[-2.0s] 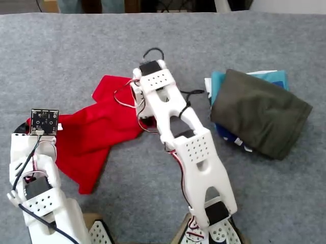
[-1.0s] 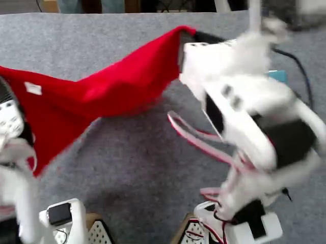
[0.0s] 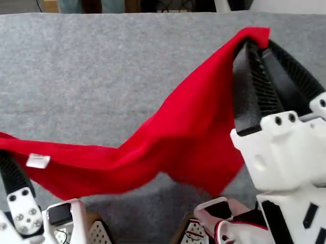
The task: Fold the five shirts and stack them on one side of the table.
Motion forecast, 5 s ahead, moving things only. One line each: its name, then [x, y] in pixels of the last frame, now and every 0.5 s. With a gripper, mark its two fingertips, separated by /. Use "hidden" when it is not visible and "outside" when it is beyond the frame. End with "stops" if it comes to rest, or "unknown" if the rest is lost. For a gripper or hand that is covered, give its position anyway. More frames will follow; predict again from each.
red shirt: [163, 137] [150, 140] [131, 133] [116, 114] [110, 97] [114, 94] [122, 109] [125, 116] [125, 117] [124, 120] [123, 121]
left gripper: [0, 144]/[0, 144] [0, 165]/[0, 163] [0, 131]/[0, 129] [5, 86]/[7, 85] [12, 53]/[16, 53] [20, 55]/[24, 55] [36, 87]/[40, 87] [48, 114]/[52, 114] [58, 139]/[62, 139] [56, 150]/[60, 150] [57, 153]/[61, 153]
right gripper: [249, 40]/[266, 42] [253, 66]/[270, 66] [206, 22]/[218, 21] [171, 2]/[179, 2] [156, 1]/[162, 1] [161, 10]/[167, 10] [174, 46]/[179, 46] [181, 81]/[186, 81] [194, 112]/[198, 112] [192, 139]/[197, 138] [190, 149]/[195, 148]

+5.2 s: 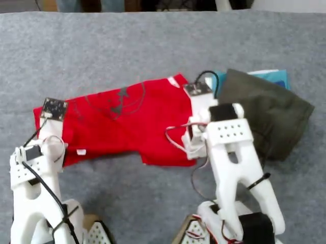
left gripper: [57, 154]/[61, 154] [55, 156]/[68, 158] [35, 138]/[48, 139] [46, 131]/[58, 132] [47, 130]/[57, 130] [48, 127]/[57, 129] [53, 129]/[62, 130] [55, 139]/[63, 141] [58, 155]/[66, 156] [46, 154]/[53, 155] [35, 138]/[42, 140]
right gripper: [190, 152]/[194, 151] [193, 148]/[201, 146] [186, 115]/[196, 113] [170, 100]/[179, 99] [169, 96]/[178, 95] [173, 91]/[181, 90] [176, 88]/[184, 87] [179, 91]/[187, 91] [175, 91]/[183, 91] [175, 90]/[183, 89] [177, 87]/[185, 86]

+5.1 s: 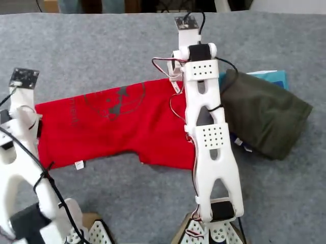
red shirt: [121, 122] [121, 122] [121, 121] [121, 121] [121, 121] [121, 121] [121, 121] [120, 121] [119, 120] [116, 120] [113, 119]
left gripper: [33, 135]/[40, 137] [37, 132]/[45, 134] [42, 130]/[49, 131] [46, 131]/[53, 132] [43, 136]/[50, 137] [40, 137]/[47, 138] stops
right gripper: [177, 86]/[185, 85] [183, 85]/[190, 83] [188, 84]/[195, 81] [189, 94]/[196, 90] [178, 136]/[183, 131] [169, 163]/[173, 155] [168, 164]/[172, 156] [169, 160]/[172, 155] [167, 150]/[170, 146] [162, 132]/[164, 128] [157, 115]/[159, 110]

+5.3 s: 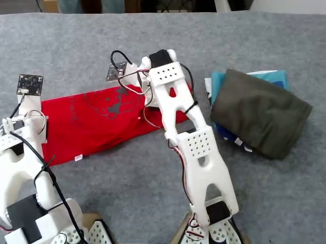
left gripper: [40, 137]/[47, 138] [40, 137]/[47, 138] [40, 137]/[47, 138] [35, 132]/[42, 133] [27, 123]/[34, 123] [25, 121]/[35, 121] [23, 123]/[35, 122] [25, 127]/[37, 126] [22, 130]/[37, 128] [26, 134]/[47, 132] [32, 138]/[47, 135]
right gripper: [153, 104]/[156, 100] [158, 97]/[163, 91] [169, 104]/[173, 100] [171, 110]/[175, 106] [178, 109]/[182, 105] [180, 113]/[184, 109] [171, 103]/[175, 100] [134, 118]/[138, 115] [136, 114]/[140, 111] [152, 97]/[156, 93] [152, 97]/[156, 93]

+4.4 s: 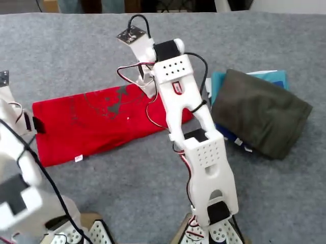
red shirt: [112, 118] [110, 119] [97, 120] [70, 125] [75, 123] [87, 120] [100, 118] [112, 115] stops
left gripper: [24, 132]/[45, 131] [31, 138]/[50, 135] [28, 138]/[32, 136] [5, 138]/[7, 136] [30, 118]/[34, 116] [65, 114]/[69, 113] [100, 109]/[104, 109] [135, 105]/[139, 106] [138, 105]/[150, 107] [117, 105]/[130, 105] [90, 104]/[102, 103]
right gripper: [152, 97]/[156, 93] [152, 97]/[156, 93] [153, 97]/[157, 93] [154, 92]/[158, 88] [158, 69]/[162, 65] [183, 64]/[188, 61] [208, 58]/[213, 56] [233, 53]/[238, 52] [233, 53]/[238, 52] [208, 66]/[213, 64] [175, 82]/[181, 80]

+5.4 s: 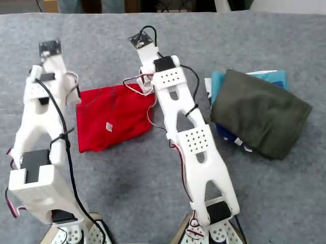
left gripper: [69, 104]/[80, 101] [68, 109]/[78, 106] [67, 114]/[76, 110] [63, 115]/[71, 110] [58, 116]/[66, 109] stops
right gripper: [150, 95]/[156, 92] [138, 97]/[143, 94] [125, 100]/[131, 96] [125, 103]/[130, 100] [125, 107]/[129, 104] [141, 118]/[145, 115] [144, 120]/[150, 117] [129, 103]/[136, 100] [132, 106]/[139, 102] [135, 109]/[142, 105] [137, 111]/[144, 107]

